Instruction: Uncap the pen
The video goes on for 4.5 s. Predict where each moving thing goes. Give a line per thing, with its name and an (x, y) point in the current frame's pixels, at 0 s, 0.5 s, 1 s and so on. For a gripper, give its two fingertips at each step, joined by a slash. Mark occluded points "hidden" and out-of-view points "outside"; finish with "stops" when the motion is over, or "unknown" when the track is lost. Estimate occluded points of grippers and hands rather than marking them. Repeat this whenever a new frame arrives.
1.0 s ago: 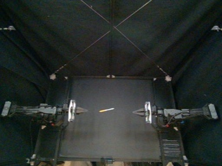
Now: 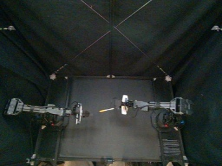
orange pen cap: (102, 111) (102, 111) (102, 111) (102, 111) (101, 111) (99, 113) (97, 115) (97, 114) (97, 113) (94, 113)
white pen body: (109, 110) (109, 110) (109, 110) (108, 110) (108, 110) (106, 112) (104, 114) (104, 114) (104, 113) (107, 114)
robot's left gripper: (91, 115)/(91, 115) (91, 115)/(91, 115) (91, 115)/(91, 115) (91, 115)/(91, 115) (91, 114)/(91, 115) (93, 110)/(92, 117) (95, 109)/(95, 117) (97, 110)/(97, 117) (97, 112)/(97, 115) (95, 112)/(95, 115)
robot's right gripper: (119, 108)/(120, 106) (115, 111)/(115, 105) (113, 114)/(113, 108) (114, 114)/(114, 109) (114, 113)/(114, 113) (111, 115)/(111, 115) (109, 116)/(109, 116) (109, 116)/(109, 116) (109, 116)/(109, 116) (113, 116)/(113, 115)

